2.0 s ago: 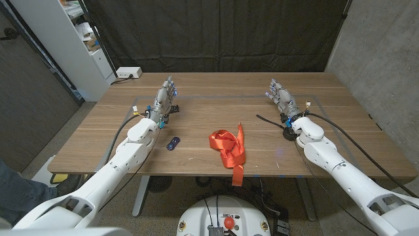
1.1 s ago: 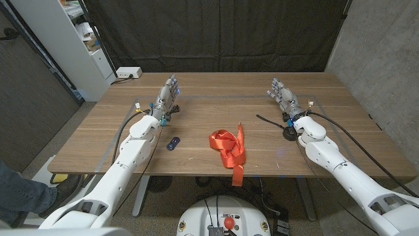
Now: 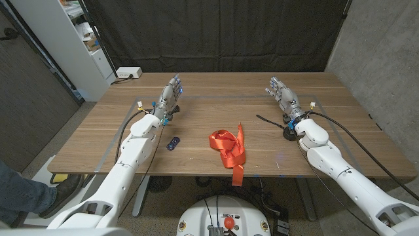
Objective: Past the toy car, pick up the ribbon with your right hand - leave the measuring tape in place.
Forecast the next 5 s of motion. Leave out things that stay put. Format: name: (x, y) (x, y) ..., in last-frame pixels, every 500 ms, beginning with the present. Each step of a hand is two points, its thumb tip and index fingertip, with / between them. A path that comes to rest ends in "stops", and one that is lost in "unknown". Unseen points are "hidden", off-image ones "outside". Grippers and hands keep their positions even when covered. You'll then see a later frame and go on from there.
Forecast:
right robot hand: (266, 89)/(272, 77) (264, 88)/(270, 76) (261, 87)/(267, 75) (258, 87)/(263, 75) (255, 87)/(260, 76) (252, 88)/(257, 76) (249, 88)/(253, 76) (247, 90)/(250, 77) (246, 90)/(248, 77) (246, 89)/(246, 79) (243, 92)/(243, 82)

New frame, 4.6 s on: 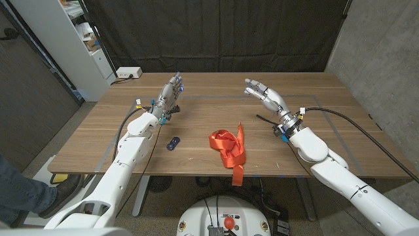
right robot hand: (246, 89)/(245, 80) (242, 93)/(242, 83) (239, 97)/(239, 85) (236, 101)/(237, 87) (234, 104)/(235, 90) (232, 108)/(234, 92) (230, 112)/(232, 94) (228, 115)/(230, 96) (225, 118)/(227, 97) (223, 121)/(224, 99) (221, 126)/(222, 104)

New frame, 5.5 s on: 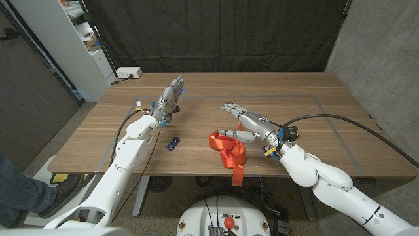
right robot hand: (219, 132)/(221, 108) (218, 136)/(221, 109) (217, 140)/(220, 112) (217, 144)/(218, 116) (216, 147)/(217, 117) (216, 149)/(217, 121) (217, 151)/(218, 122) (218, 153)/(219, 125) (219, 155)/(219, 127) (220, 157)/(221, 130) (222, 158)/(223, 133)

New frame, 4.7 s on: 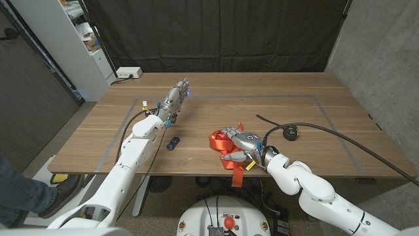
right robot hand: (221, 157)/(222, 131) (223, 158)/(223, 134) (224, 156)/(224, 134) (224, 154)/(224, 134) (224, 151)/(224, 134) (225, 149)/(224, 134) (226, 147)/(225, 134) (229, 145)/(227, 134) (231, 144)/(227, 135) stops

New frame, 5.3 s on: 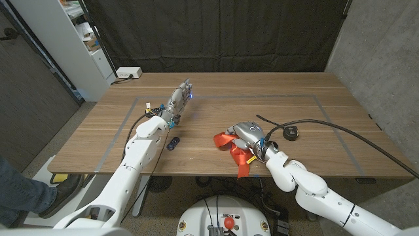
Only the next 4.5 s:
red satin ribbon: (236, 147) (236, 144) (236, 142) (236, 140) (237, 137) (239, 133) (239, 130) (241, 126) (242, 122) (243, 118)
right robot hand: (232, 140)/(226, 134) (232, 136)/(225, 130) (233, 132)/(226, 126) (234, 128)/(226, 123) (235, 124)/(227, 119) (236, 121)/(228, 116) (238, 117)/(229, 112) (239, 113)/(230, 108) (240, 108)/(231, 104) (241, 103)/(231, 99)

